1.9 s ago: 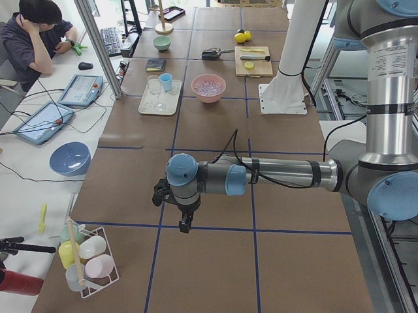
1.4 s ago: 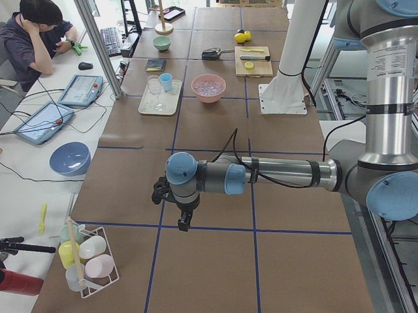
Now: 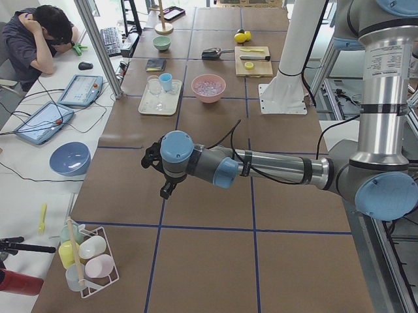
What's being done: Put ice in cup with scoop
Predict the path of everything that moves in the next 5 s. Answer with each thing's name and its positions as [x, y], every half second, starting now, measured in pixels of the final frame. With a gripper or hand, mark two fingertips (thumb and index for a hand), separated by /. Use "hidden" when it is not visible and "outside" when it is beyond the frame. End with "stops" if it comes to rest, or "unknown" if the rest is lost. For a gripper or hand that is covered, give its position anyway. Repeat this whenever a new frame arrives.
hand on the left: [27, 18]/[31, 14] [27, 18]/[31, 14] [26, 18]/[29, 14] [24, 20]/[25, 14] [21, 21]/[21, 15] [20, 21]/[19, 16] [20, 22]/[20, 16] [22, 22]/[21, 16] [30, 21]/[33, 17] [36, 22]/[41, 18] [38, 23]/[43, 20]
robot's left gripper: [169, 193]/[182, 173] [168, 166]/[186, 154] [180, 143]/[199, 137] [185, 129]/[202, 127] [191, 119]/[207, 119] [197, 110]/[212, 109] [201, 106]/[216, 105] stops
robot's right gripper: [217, 8]/[215, 3] [217, 9]/[215, 4] [216, 15]/[213, 10] [214, 21]/[211, 17] [213, 22]/[210, 18] [213, 22]/[210, 18] [215, 28]/[214, 23] [221, 34]/[220, 29] [231, 49]/[230, 42] [232, 59]/[232, 53] [232, 60]/[232, 55]

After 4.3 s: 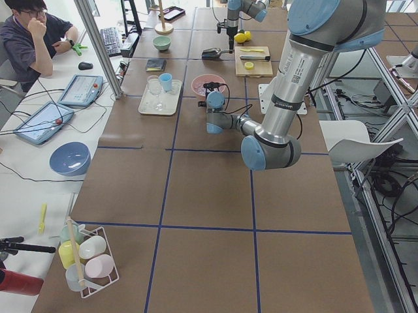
robot's right gripper: [232, 56]/[232, 49] [232, 60]/[232, 54] [233, 60]/[233, 55] [233, 59]/[233, 55] [234, 56]/[234, 54] [234, 54]/[234, 53] [233, 52]/[232, 51] [229, 49]/[227, 48] [228, 47]/[226, 46] [230, 43]/[228, 42] [231, 41]/[228, 39]

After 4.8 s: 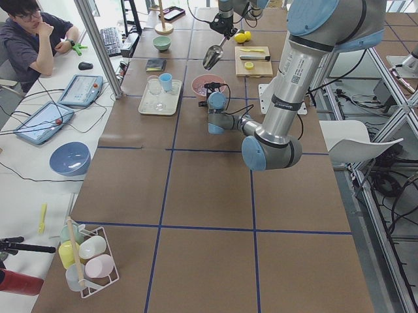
metal ice scoop: [214, 55] [216, 59] [218, 63] [220, 66] [218, 72] [216, 77] [214, 81] stops
robot's right gripper: [231, 42]/[228, 40] [230, 43]/[227, 41] [232, 43]/[229, 41] [235, 47]/[232, 46] [233, 52]/[230, 50] [229, 60]/[226, 58] [227, 66]/[224, 65] [227, 69]/[224, 68] [227, 71]/[224, 69] [226, 74]/[223, 73] [226, 74]/[223, 73]

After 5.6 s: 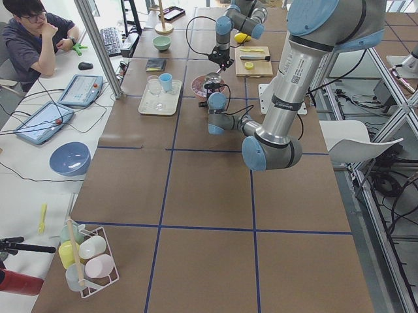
metal ice scoop: [214, 79] [210, 75] [202, 67] [195, 62] [189, 59] [181, 59] [177, 58] [178, 55] [178, 53] stops
robot's right gripper: [226, 73]/[223, 71] [225, 69]/[222, 68] [222, 63]/[220, 62] [220, 59]/[218, 58] [215, 58]/[213, 56] [204, 59]/[203, 57] [201, 53]/[200, 50] [201, 46]/[199, 43] [200, 41]/[198, 39] stops

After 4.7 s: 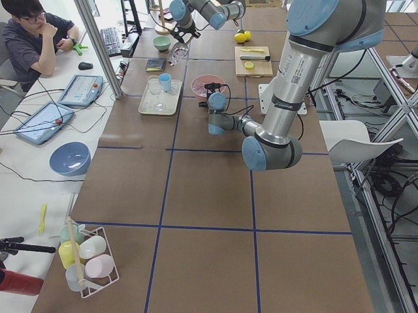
metal ice scoop: [179, 52] [178, 52] [178, 52] [178, 51] [177, 51] [176, 49] [175, 44] [183, 39] [192, 35] [200, 40] [208, 45]
robot's right gripper: [199, 39]/[196, 37] [198, 37]/[195, 35] [196, 35]/[194, 33] [196, 34]/[193, 32] [196, 34]/[193, 33] [196, 35]/[194, 33] [199, 35]/[198, 33] [208, 37]/[207, 35] [217, 37]/[216, 35] [224, 44]/[224, 42] [230, 49]/[230, 47]

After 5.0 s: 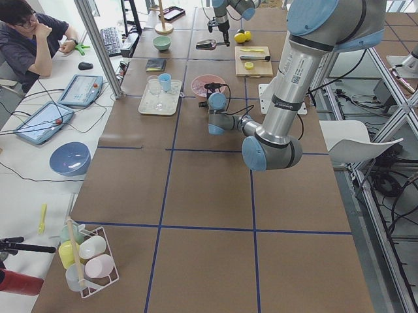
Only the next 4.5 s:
metal ice scoop: [208, 45] [210, 48] [212, 51] [214, 53] stops
robot's left gripper: [204, 105]/[218, 104] [204, 105]/[218, 104] [204, 105]/[218, 104] [204, 105]/[219, 104] [204, 105]/[218, 104] [204, 105]/[218, 104] [199, 109]/[214, 108] [184, 123]/[200, 120] [159, 147]/[176, 144] [133, 185]/[153, 176]
robot's right gripper: [230, 49]/[230, 47] [233, 52]/[233, 50] [235, 55]/[235, 53] [236, 56]/[236, 54] [235, 58]/[235, 53] [224, 55]/[224, 47] [210, 37]/[208, 30] [212, 16]/[208, 9] [218, 8]/[215, 2] [222, 8]/[219, 3]

